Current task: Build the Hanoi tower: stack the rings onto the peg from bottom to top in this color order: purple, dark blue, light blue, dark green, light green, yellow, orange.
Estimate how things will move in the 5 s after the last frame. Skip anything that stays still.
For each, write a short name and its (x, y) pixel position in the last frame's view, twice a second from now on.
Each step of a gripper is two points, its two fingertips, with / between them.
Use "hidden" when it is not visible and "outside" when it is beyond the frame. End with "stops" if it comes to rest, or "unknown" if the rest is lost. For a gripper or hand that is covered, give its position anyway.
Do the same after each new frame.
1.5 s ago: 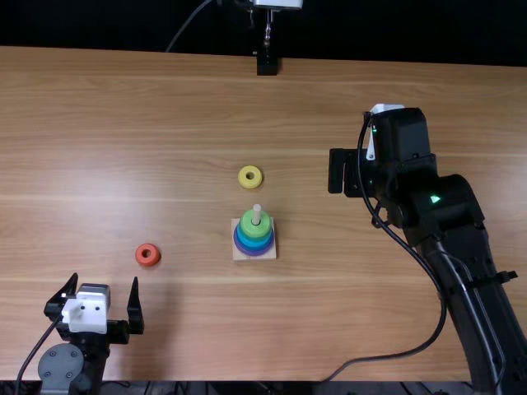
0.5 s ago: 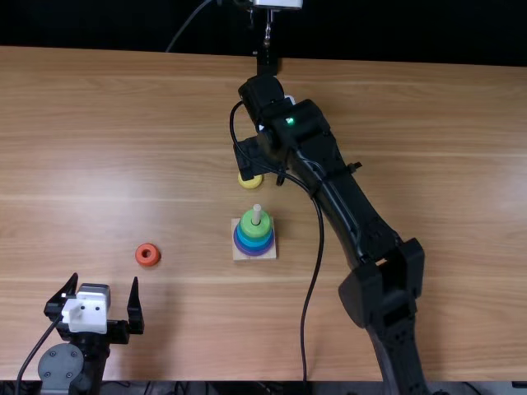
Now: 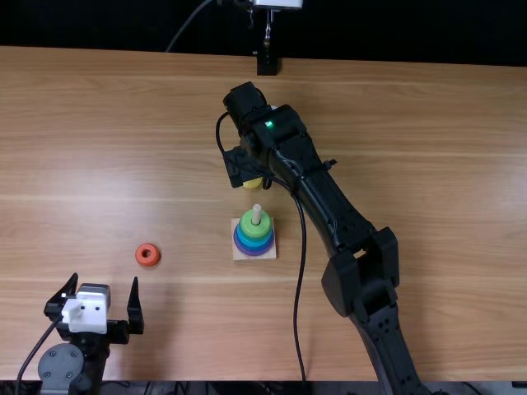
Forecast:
robot's right gripper: (237, 172)/(281, 157) (230, 176)/(274, 161) (227, 184)/(269, 168) (227, 177)/(264, 164) (236, 178)/(257, 170) (236, 178)/(257, 170) (239, 172)/(261, 164) (244, 158)/(270, 150) (247, 172)/(274, 161) (245, 196)/(272, 183) (241, 203)/(267, 190)

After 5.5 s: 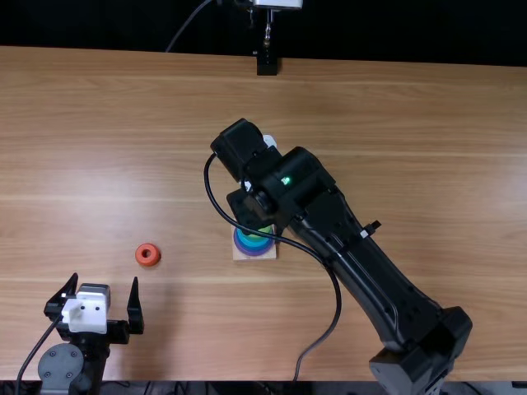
robot's right gripper: (243, 211)/(269, 197) (238, 214)/(278, 194) (238, 198)/(287, 177) (320, 159)/(378, 154) (396, 172)/(454, 180) (411, 218)/(472, 225) (394, 252)/(451, 255) (384, 267)/(438, 269) (384, 271)/(438, 273) stops

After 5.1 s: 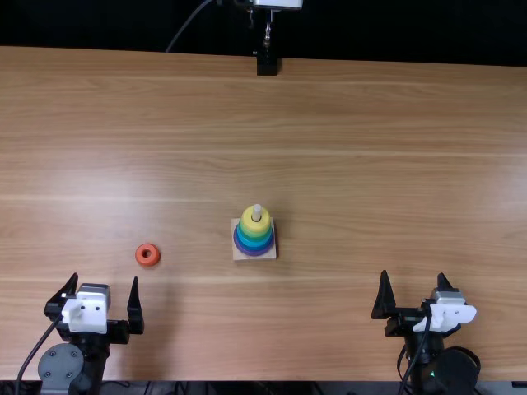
robot's left gripper: (81, 276)/(137, 280) (72, 259)/(132, 263) (52, 267)/(116, 268) (86, 269)/(141, 272) (108, 273)/(158, 279) (115, 257)/(163, 264) (118, 256)/(165, 263) (129, 240)/(159, 244) (131, 244)/(157, 247) (123, 251)/(163, 256) (122, 252)/(167, 257)

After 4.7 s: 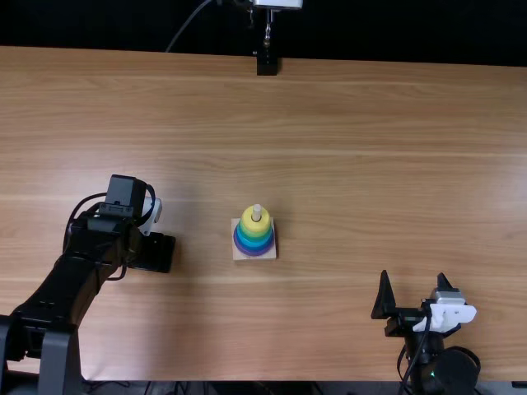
orange ring: hidden hidden hidden (134, 277) (132, 260) hidden hidden hidden hidden hidden (258, 215)
robot's left gripper: (123, 252)/(166, 257) (123, 252)/(166, 257) (133, 254)/(156, 257) (126, 280)/(149, 283) (120, 255)/(145, 258) (141, 231)/(168, 235) (187, 214)/(213, 220) (227, 201)/(252, 208) (242, 200)/(267, 206) (247, 204)/(272, 210) (240, 202)/(279, 211)

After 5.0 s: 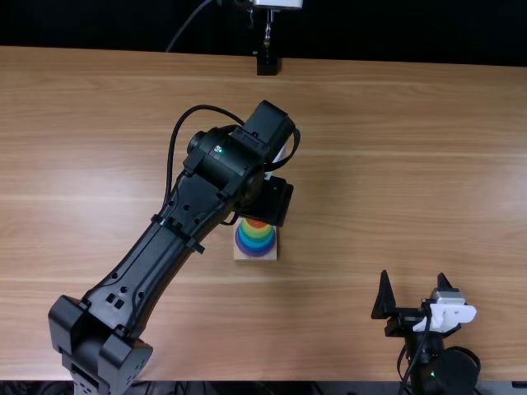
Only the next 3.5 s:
robot's left gripper: (240, 202)/(279, 211) (203, 156)/(253, 159) (102, 177)/(155, 166) (63, 194)/(123, 191) (80, 251)/(137, 254) (80, 263)/(137, 266) (79, 274)/(135, 275) (80, 277)/(135, 278)

